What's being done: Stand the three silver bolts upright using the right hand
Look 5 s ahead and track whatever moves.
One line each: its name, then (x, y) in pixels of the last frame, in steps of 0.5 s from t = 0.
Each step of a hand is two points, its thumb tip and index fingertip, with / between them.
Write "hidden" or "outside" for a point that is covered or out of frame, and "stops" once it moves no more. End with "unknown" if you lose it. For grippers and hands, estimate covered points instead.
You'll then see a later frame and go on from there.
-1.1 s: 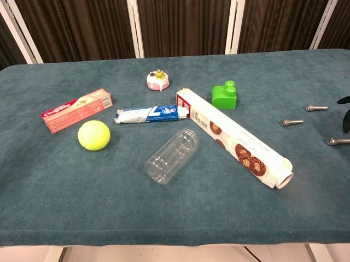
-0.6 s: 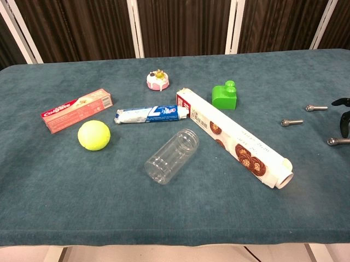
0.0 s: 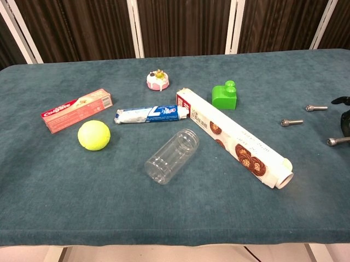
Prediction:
silver bolt: (339, 141) (332, 138) (324, 138) (321, 137) stops
silver bolt: (291, 123) (291, 123) (291, 123) (291, 123) (291, 123) (291, 123) (291, 123) (291, 122) (288, 119) (285, 116) (285, 117)
right robot hand: (349, 142)/(346, 136) (342, 135)/(340, 130) (332, 134)/(327, 127) (327, 126)/(317, 116) (320, 105)/(314, 97) (304, 117)/(299, 108) (300, 124)/(296, 118) (298, 125)/(295, 119) (295, 121)/(294, 116) (293, 116)/(291, 111) (292, 116)/(291, 111)

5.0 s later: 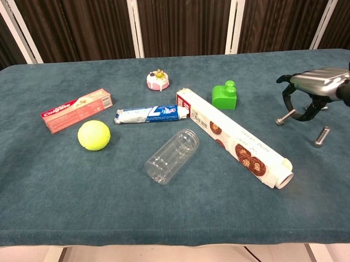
silver bolt: (316, 108) (316, 108) (316, 108) (316, 108) (316, 108) (316, 108) (316, 108) (312, 105) (310, 102) stops
right robot hand: (292, 116)/(291, 111) (283, 114)/(282, 109) (286, 111)/(281, 105) (311, 100)/(306, 95) (323, 102)/(319, 97) (323, 110)/(320, 105) (323, 112)/(321, 106) (318, 105)/(318, 100) (315, 99)/(313, 94) (312, 99)/(310, 94) outside

